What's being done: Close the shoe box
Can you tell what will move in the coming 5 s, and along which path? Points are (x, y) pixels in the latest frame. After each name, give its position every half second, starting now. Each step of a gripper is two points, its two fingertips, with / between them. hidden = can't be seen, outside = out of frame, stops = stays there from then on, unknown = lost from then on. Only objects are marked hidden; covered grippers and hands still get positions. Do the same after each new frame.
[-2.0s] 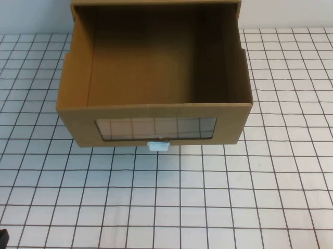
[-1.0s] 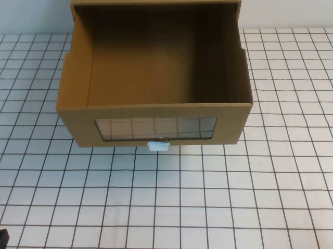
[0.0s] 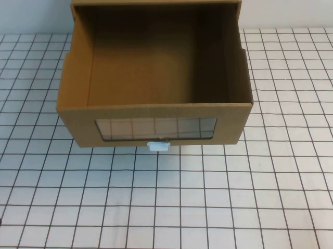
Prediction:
brown cardboard shoe box drawer: (155, 77) (155, 77) (155, 77) (155, 77) (155, 77) (155, 78) (156, 81) (156, 81) (155, 79) (155, 77) (156, 69)
right gripper: outside outside outside outside outside outside outside outside outside (89, 241)/(92, 233) (96, 196)/(98, 189)

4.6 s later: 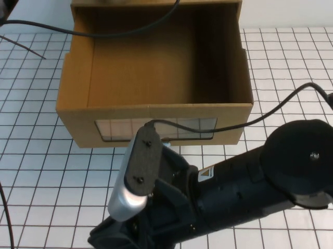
brown cardboard shoe box drawer: (155, 77) (156, 68) (158, 58) (159, 46) (158, 40) (157, 36) stops
right gripper: (89, 241)/(92, 233) (98, 185)/(100, 178) (107, 129)/(109, 124) (112, 98)/(113, 93) (121, 83)/(122, 78) (131, 54)/(132, 49) outside outside outside outside outside

